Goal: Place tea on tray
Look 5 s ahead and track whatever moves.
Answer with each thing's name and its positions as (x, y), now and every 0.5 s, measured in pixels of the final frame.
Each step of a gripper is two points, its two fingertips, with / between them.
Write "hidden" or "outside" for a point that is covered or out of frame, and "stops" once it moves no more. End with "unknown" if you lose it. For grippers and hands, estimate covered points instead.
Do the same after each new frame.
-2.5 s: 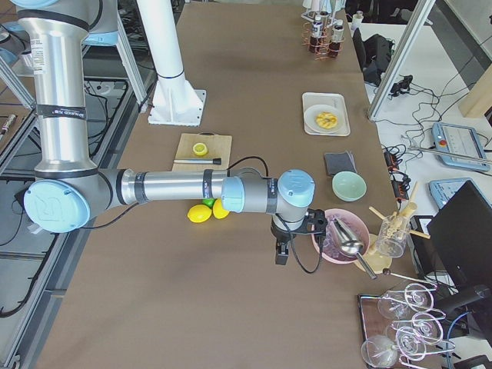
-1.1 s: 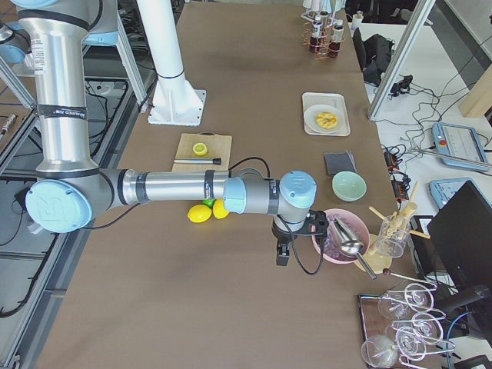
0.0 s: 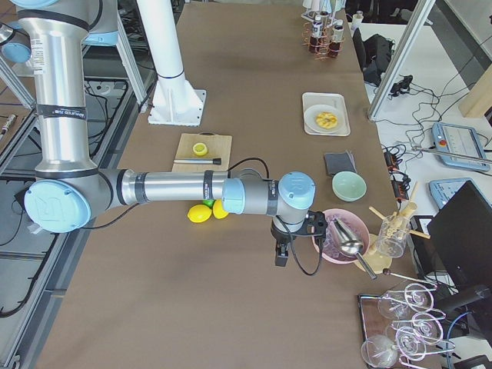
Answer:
robot's left gripper: outside outside outside outside outside outside (294, 0)/(291, 6) (302, 11)/(300, 18) (310, 11)/(308, 20) (313, 12)/(311, 21) (316, 14)/(315, 22)

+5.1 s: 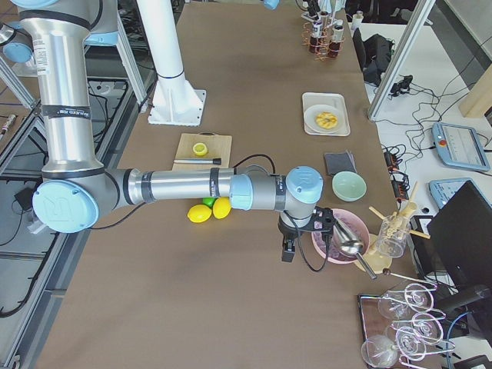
dark tea bottle with white cap: (316, 35) (316, 35) (316, 35) (316, 35) (317, 33) (317, 30) (317, 23) (317, 16) (316, 17) (313, 34) (307, 52)
robot's left gripper: (316, 14)/(315, 22) (317, 16)/(316, 22) (317, 17)/(316, 22) (317, 17)/(316, 22) (318, 19)/(318, 22) (319, 14)/(319, 16) (321, 5)/(321, 7) outside outside (322, 7)/(323, 9) (311, 28)/(312, 31)

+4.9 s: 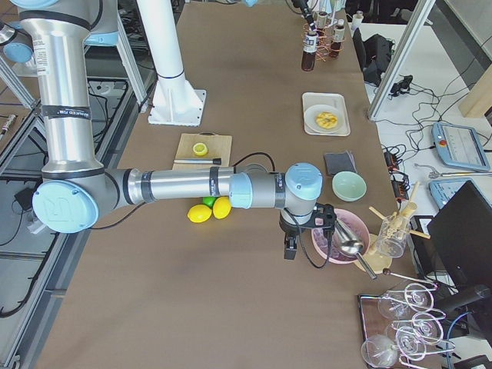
dark tea bottle with white cap: (310, 49) (292, 67) (278, 79) (273, 86) (268, 91) (264, 95) stops
robot's left gripper: (314, 25)/(315, 28) (290, 48)/(291, 51) (278, 59)/(278, 63) (270, 68)/(271, 72) (264, 74)/(264, 78) (261, 78)/(262, 82) (261, 77)/(261, 84) (260, 73)/(261, 84) (265, 61)/(265, 71) (287, 36)/(288, 47) (290, 9)/(289, 21)
robot's right gripper: (288, 229)/(287, 255) (289, 230)/(288, 257) (288, 230)/(288, 257) (286, 232)/(285, 258) (286, 232)/(285, 259) (285, 233)/(284, 259) (285, 233)/(284, 260) (285, 233)/(284, 260) (287, 227)/(286, 254) (304, 201)/(305, 226) (318, 147)/(318, 168)

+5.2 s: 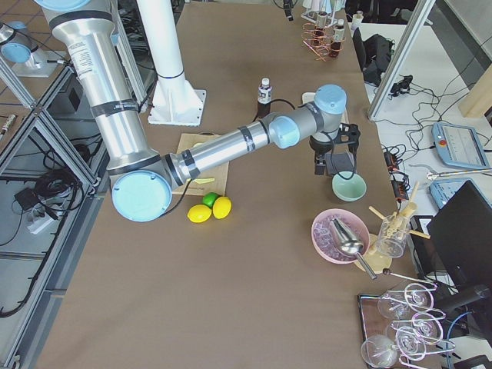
robot's left gripper: outside/(287, 11) outside outside outside outside outside stops
robot's right gripper: (315, 130)/(314, 149) (293, 93)/(291, 110) (270, 66)/(266, 80) (266, 66)/(261, 79) (268, 65)/(265, 78) (270, 67)/(267, 79) (269, 70)/(267, 82) (264, 74)/(262, 86) (265, 76)/(262, 88) stops

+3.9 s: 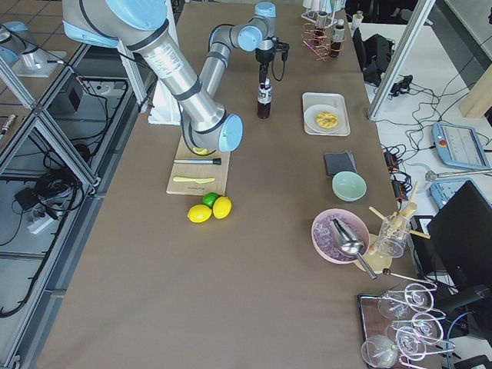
dark tea bottle with white cap: (264, 99) (265, 98) (265, 98) (271, 95) (277, 91) (297, 85) (317, 78) (321, 80) (323, 82) (325, 84) (325, 86)
robot's right gripper: (265, 76)/(263, 88) (264, 80)/(263, 87) (264, 81)/(263, 86) (268, 78)/(268, 82) (281, 70)/(280, 75) (300, 56)/(300, 60) (320, 56)/(320, 60) (324, 65)/(324, 69) stops

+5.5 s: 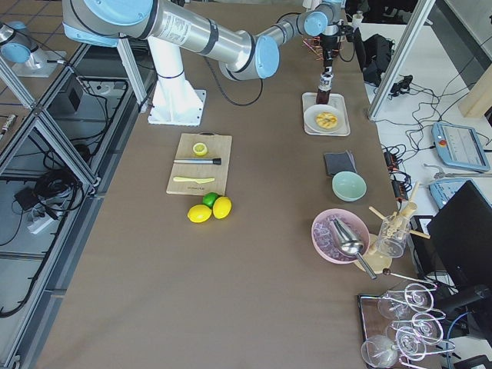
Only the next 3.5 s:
robot's right gripper: (324, 65)/(326, 73) (324, 61)/(327, 72) (324, 48)/(328, 59) (310, 43)/(313, 52) (303, 79)/(308, 89) (296, 136)/(302, 151) (278, 190)/(281, 213) (265, 230)/(266, 256)

